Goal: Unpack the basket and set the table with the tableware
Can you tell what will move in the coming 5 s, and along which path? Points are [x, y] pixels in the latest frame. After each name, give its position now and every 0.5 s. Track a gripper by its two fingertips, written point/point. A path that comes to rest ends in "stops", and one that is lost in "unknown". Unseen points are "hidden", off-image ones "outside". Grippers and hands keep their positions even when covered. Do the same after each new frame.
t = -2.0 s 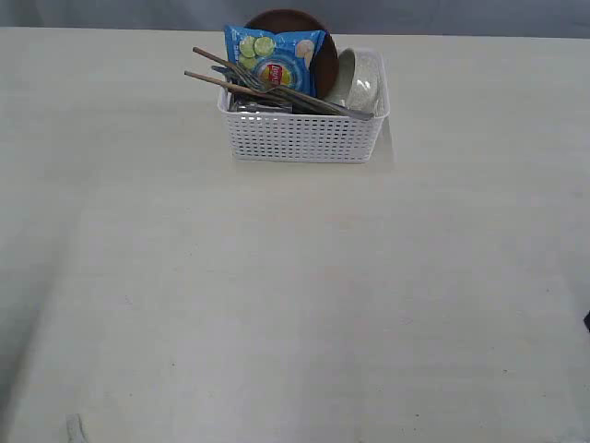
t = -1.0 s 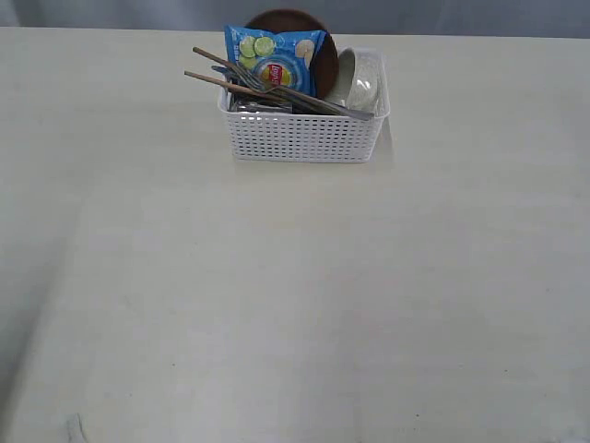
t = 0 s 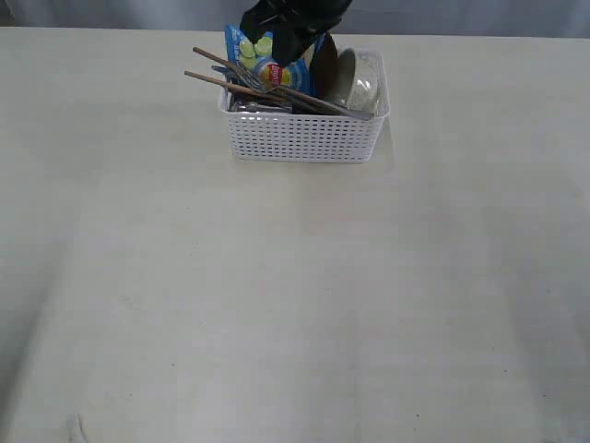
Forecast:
silver fork: [302, 95] [302, 95] [302, 95] [302, 95] [302, 86] [288, 7] [160, 140] [170, 212] [162, 227] [159, 225] [154, 227]
robot's right gripper: [274, 61]/[285, 55] [283, 61]/[301, 50] [276, 79]/[293, 70] [281, 98]/[293, 92] [285, 82]/[287, 81] outside [128, 142]/[133, 142] [163, 207]/[167, 208] [165, 214]/[169, 214] [164, 215]/[168, 215] [159, 215]/[163, 216]

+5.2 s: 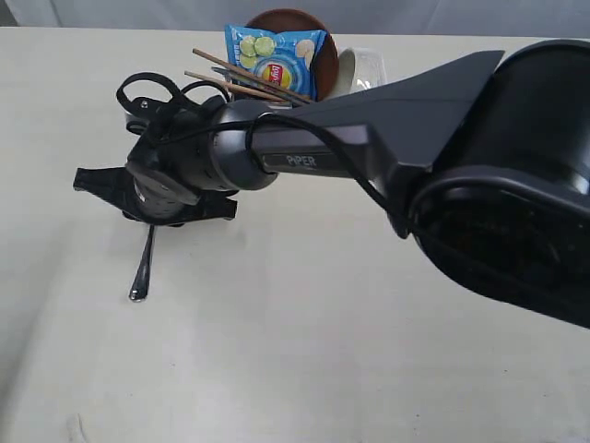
silver table knife: [273, 91] [273, 91] [273, 91] [273, 91] [273, 91] [273, 91] [273, 91] [273, 91] [273, 91] [274, 87] [279, 75]
dark brown wooden chopstick: [266, 82] [266, 82] [266, 82] [266, 82] [266, 82] [266, 82] [266, 82] [266, 82] [266, 83] [267, 78] [273, 62]
robot's right gripper: [149, 213]/[167, 216] [147, 207]/[180, 211] [138, 74]/[176, 56] [315, 6]/outside [265, 48]/[294, 19] [255, 72]/[284, 46] [241, 86]/[279, 56] [238, 86]/[277, 56] [242, 82]/[273, 60] [246, 94]/[273, 74] [255, 66]/[258, 64]

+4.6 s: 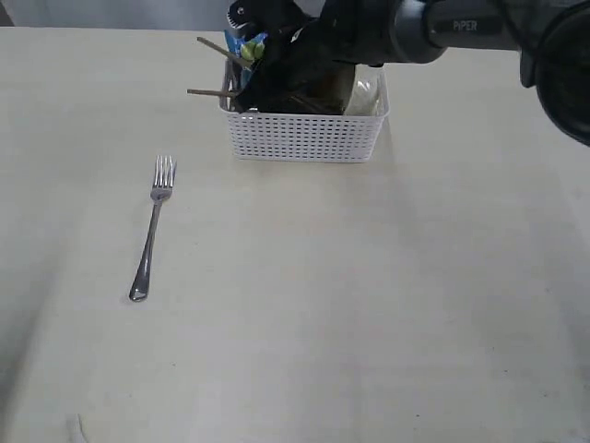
silver table knife: [275, 87] [280, 72] [293, 32] [341, 17] [532, 100] [513, 139] [494, 178] [483, 202] [483, 202] [474, 203] [433, 145]
dark brown wooden chopstick: [267, 78] [275, 58] [299, 26] [355, 12] [542, 74] [529, 123] [517, 172] [512, 202] [517, 199] stops
robot's right gripper: [255, 90]/[265, 82] [253, 54]/[256, 51] outside outside [510, 60]/[514, 61] [496, 167]/[500, 168] [471, 170]/[504, 180] [474, 155]/[509, 165] [464, 202]/[502, 204] [468, 199]/[478, 200] [447, 136]/[457, 138]

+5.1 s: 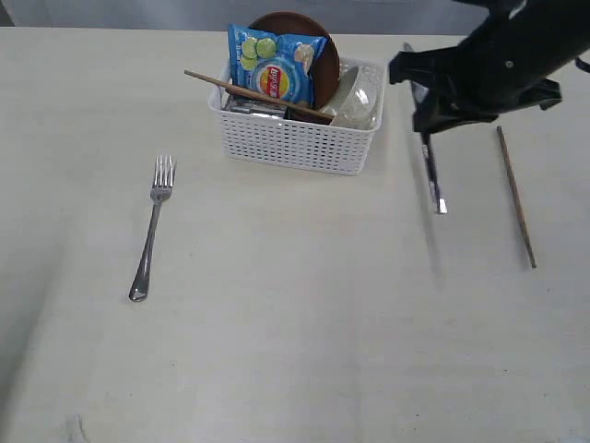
silver table knife: [424, 130] [169, 135] [128, 182] [105, 214] [123, 232] stops
robot's right gripper: [417, 125]/[427, 126] [162, 133]/[175, 136] [66, 196]/[79, 199] [101, 208]/[112, 211] [118, 225]/[129, 228] [121, 224]/[132, 227] [121, 224]/[132, 226] [114, 222]/[139, 227] [80, 176]/[109, 181] [205, 49]/[228, 40] [232, 92]/[257, 71]

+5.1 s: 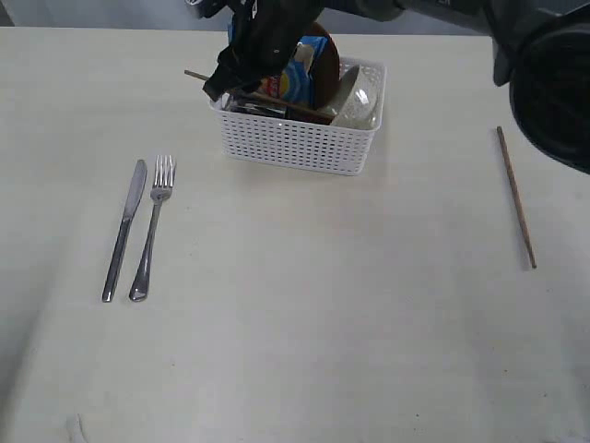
light brown wooden chopstick: [259, 95] [259, 92] [259, 90] [258, 84] [258, 57] [281, 27] [450, 11] [501, 189] [495, 198] [462, 193] [457, 193]
white plastic basket: [299, 118] [298, 117] [296, 117] [292, 120] [287, 123] stops
robot's right gripper: [230, 90]/[255, 69] [230, 95]/[253, 75] [227, 96]/[250, 76] [237, 89]/[242, 84] [232, 48]/[235, 45] outside outside [487, 153]/[491, 154] [479, 165]/[483, 166] [476, 86]/[504, 94] outside

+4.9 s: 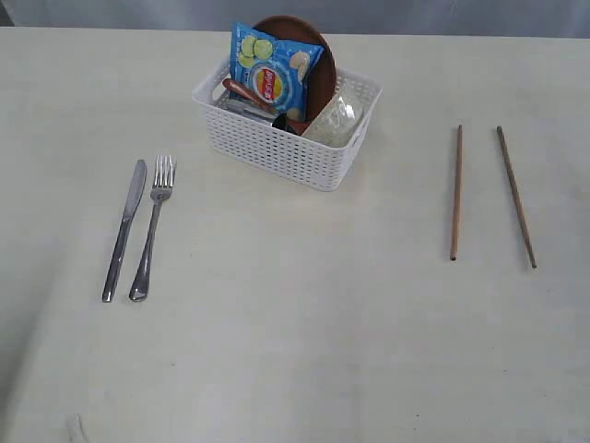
white plastic basket: [287, 123] [287, 123] [284, 121] [281, 117] [285, 114] stops
reddish brown wooden spoon: [268, 107] [268, 107] [265, 104] [264, 100] [266, 96] stops
robot's right gripper: outside [246, 46]/[269, 39] [224, 80]/[254, 68] [234, 89]/[264, 74] [240, 88]/[270, 75] [242, 87]/[263, 76] [237, 80]/[259, 69] [230, 87]/[251, 76] [237, 85]/[238, 84] [217, 82]/[241, 70] [224, 88]/[242, 77]

